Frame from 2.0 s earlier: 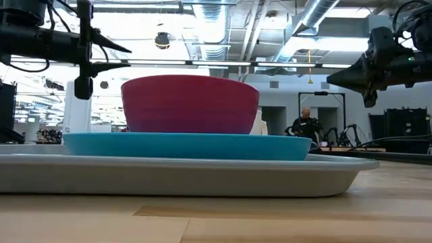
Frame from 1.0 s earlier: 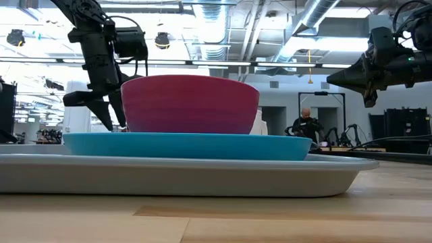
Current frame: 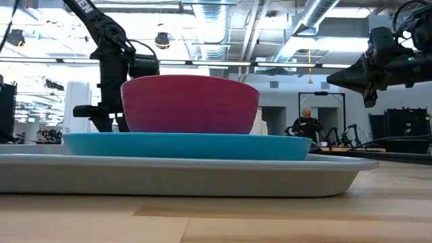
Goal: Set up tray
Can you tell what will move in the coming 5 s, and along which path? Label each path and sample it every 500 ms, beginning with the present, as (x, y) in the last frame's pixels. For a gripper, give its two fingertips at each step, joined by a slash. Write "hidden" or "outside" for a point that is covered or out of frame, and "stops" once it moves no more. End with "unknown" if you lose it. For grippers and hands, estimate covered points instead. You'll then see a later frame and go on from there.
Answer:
black cloth with white tag: hidden hidden hidden (89, 135) (73, 130) (49, 125) (31, 127) (17, 136) (5, 149) stops
robot's left gripper: (110, 148)/(123, 148) (98, 157)/(108, 159) (97, 157)/(98, 157) (103, 130)/(103, 130) (87, 122)/(87, 122) (59, 110)/(59, 110) (20, 105)/(20, 105) (29, 111)/(36, 111) (27, 113)/(39, 113) (109, 103)/(120, 101) (138, 116)/(148, 114)

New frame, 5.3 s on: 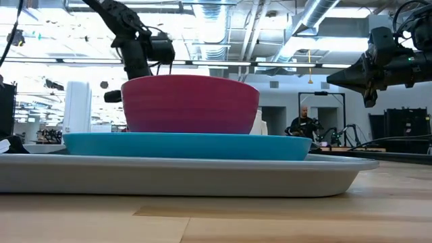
metal fork: hidden hidden hidden hidden hidden hidden hidden hidden (146, 70) (108, 91) (61, 117)
robot's left gripper: (147, 124)/(156, 122) (149, 132)/(157, 130) (150, 144)/(158, 143) (149, 145)/(157, 143) (145, 156)/(153, 156) (145, 156)/(148, 156) (147, 155)/(148, 155) (160, 124)/(160, 124) (155, 79)/(155, 79) (99, 84)/(99, 84) (37, 118)/(37, 118)

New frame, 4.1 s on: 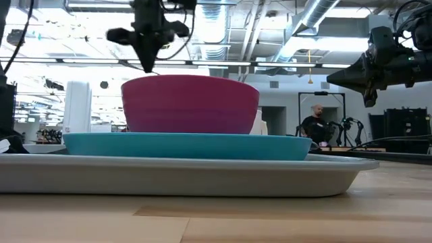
metal fork: (146, 70) (99, 96) (52, 122) (24, 140) (26, 146) (28, 148) stops
robot's left gripper: (146, 73)/(146, 73) (86, 94)/(86, 94) (34, 126)/(34, 126) (15, 143)/(15, 143) (2, 147)/(8, 148) (29, 134)/(35, 134) (176, 75)/(179, 73) (200, 123)/(203, 121) (207, 115)/(214, 112) (211, 114)/(220, 109) (191, 121)/(201, 118)

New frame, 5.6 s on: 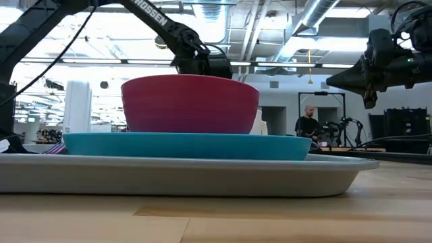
green utensil: hidden hidden hidden hidden hidden hidden hidden (144, 68) (99, 77) (53, 98) (27, 123)
robot's left gripper: (196, 146)/(207, 144) (204, 153)/(215, 151) (202, 149)/(213, 147) (193, 145)/(203, 144) (193, 158)/(203, 158) (193, 158)/(198, 158) (187, 146)/(190, 146) (163, 87)/(166, 87) (95, 77)/(100, 77) (22, 127)/(28, 127) (23, 134)/(29, 134)

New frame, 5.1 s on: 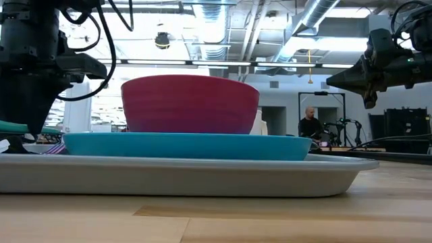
green utensil: (22, 128) (19, 128) (15, 147) (13, 151) stops
robot's left gripper: (23, 134)/(29, 134) (19, 134)/(28, 134) (3, 153)/(10, 154) outside/(7, 164) (1, 158)/(13, 159) outside/(14, 160) (64, 97)/(84, 100) (211, 61)/(223, 53) (227, 112)/(239, 107) (230, 129)/(242, 127) (235, 135)/(248, 134)

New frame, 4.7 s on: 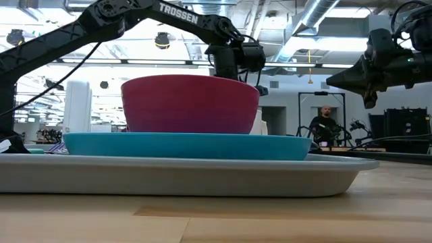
grey-handled utensil: hidden hidden hidden hidden hidden hidden hidden hidden (127, 75) (71, 109) (34, 135)
robot's left gripper: (230, 131)/(242, 129) (232, 143)/(245, 143) (232, 148)/(245, 148) (227, 158)/(239, 160) (232, 160)/(233, 160) (228, 151)/(229, 151) (214, 128)/(215, 129) (192, 62)/(193, 62) (128, 72)/(130, 72) (61, 112)/(64, 112) (39, 142)/(42, 142)

